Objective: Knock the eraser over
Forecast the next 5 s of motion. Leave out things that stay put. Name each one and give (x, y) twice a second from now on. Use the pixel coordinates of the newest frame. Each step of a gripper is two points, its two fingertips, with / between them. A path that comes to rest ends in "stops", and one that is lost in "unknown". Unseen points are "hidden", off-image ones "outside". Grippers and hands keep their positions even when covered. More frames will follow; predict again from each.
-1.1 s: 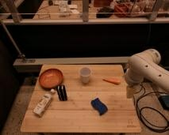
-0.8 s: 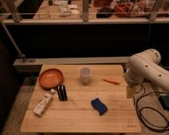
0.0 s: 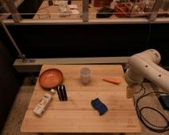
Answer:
robot's right gripper: (130, 98)/(125, 79) (129, 98)/(123, 79) (120, 97)/(113, 78) (114, 98)/(105, 79) (108, 99)/(98, 81) (104, 100)/(92, 82) (99, 100)/(88, 83) (95, 100)/(83, 83) (92, 100)/(80, 84) (90, 100)/(78, 85) (89, 100)/(76, 85)

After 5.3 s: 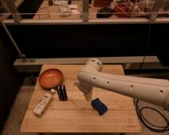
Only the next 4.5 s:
robot's right gripper: (88, 100)/(75, 85) (87, 101)/(74, 86) (85, 100)/(73, 86) (83, 100)/(72, 87) (78, 95)/(74, 90) (74, 93)/(72, 91) (71, 92)/(70, 90) (69, 91)/(67, 89) (67, 90)/(66, 88) (66, 90)/(64, 88)

